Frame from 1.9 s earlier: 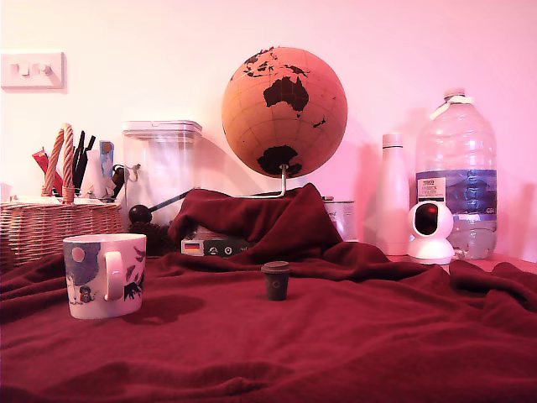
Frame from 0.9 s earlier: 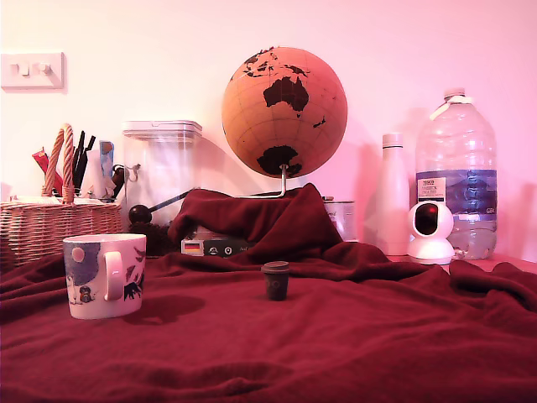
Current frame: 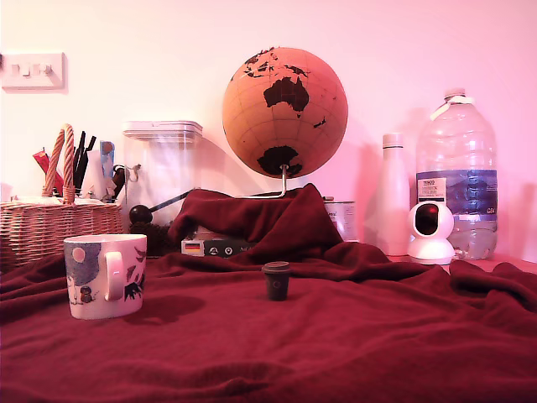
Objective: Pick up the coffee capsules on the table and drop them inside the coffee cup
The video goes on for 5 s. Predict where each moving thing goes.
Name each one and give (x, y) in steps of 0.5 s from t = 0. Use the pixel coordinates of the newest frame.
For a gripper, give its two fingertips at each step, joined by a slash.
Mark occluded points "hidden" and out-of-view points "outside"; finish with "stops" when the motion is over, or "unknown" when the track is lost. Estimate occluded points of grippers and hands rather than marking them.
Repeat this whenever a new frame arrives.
gripper: outside (59, 113)/(59, 113) (61, 104)/(78, 80) (75, 148)/(125, 111) (110, 191)/(167, 168) (138, 218)/(196, 200) (156, 251)/(214, 237) (180, 255)/(237, 245) (186, 261)/(242, 251) (215, 267)/(269, 259) (226, 263)/(278, 255)

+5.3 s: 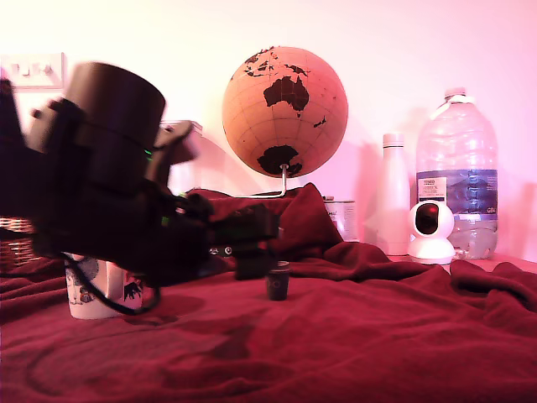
dark coffee capsule: (276, 280) (276, 280) (276, 280) (276, 280) (276, 280) (276, 280) (281, 282) (287, 285) (288, 272) (287, 247) (282, 220)
gripper: (229, 268)/(278, 261) (250, 266)/(299, 259) (249, 257)/(295, 249) (263, 270)/(308, 263) (266, 284)/(311, 278) (266, 287)/(309, 281) (277, 292)/(293, 290) (290, 296)/(304, 294) (292, 276)/(307, 276) (292, 274)/(307, 274) (276, 237)/(291, 236)

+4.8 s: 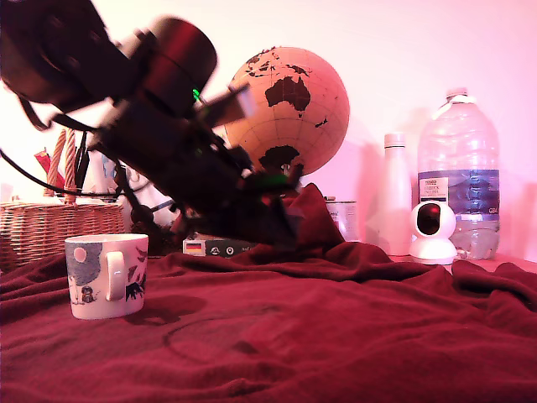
dark coffee capsule: (286, 233) (276, 202) (247, 191) (187, 158) (129, 154) (93, 158) (64, 163) (67, 170) (80, 141) (108, 181) (103, 209)
gripper: (284, 244)/(299, 244) (271, 217)/(286, 215) (239, 204)/(255, 203) (181, 178)/(196, 175) (118, 158)/(134, 155) (65, 163)/(81, 161) (54, 175)/(70, 173) (59, 176)/(75, 175) (70, 156)/(86, 153) (95, 191)/(111, 189) (90, 221)/(105, 219)

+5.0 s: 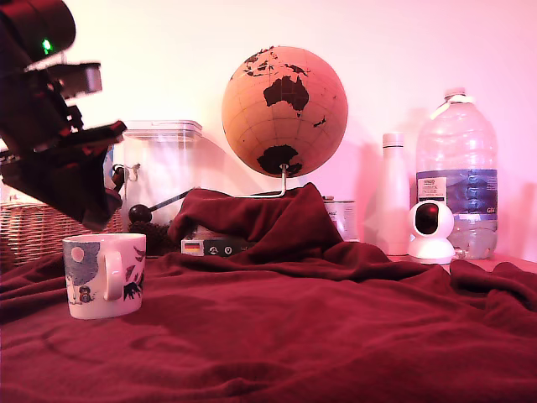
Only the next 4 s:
dark coffee capsule: (103, 209) (100, 210) (93, 219) hidden hidden hidden hidden hidden hidden
gripper: (90, 221)/(105, 219) (87, 220)/(102, 219) (86, 220)/(104, 219) (74, 222)/(117, 217) (95, 188)/(107, 185) (89, 86)/(89, 85) (27, 101)/(28, 101) outside outside

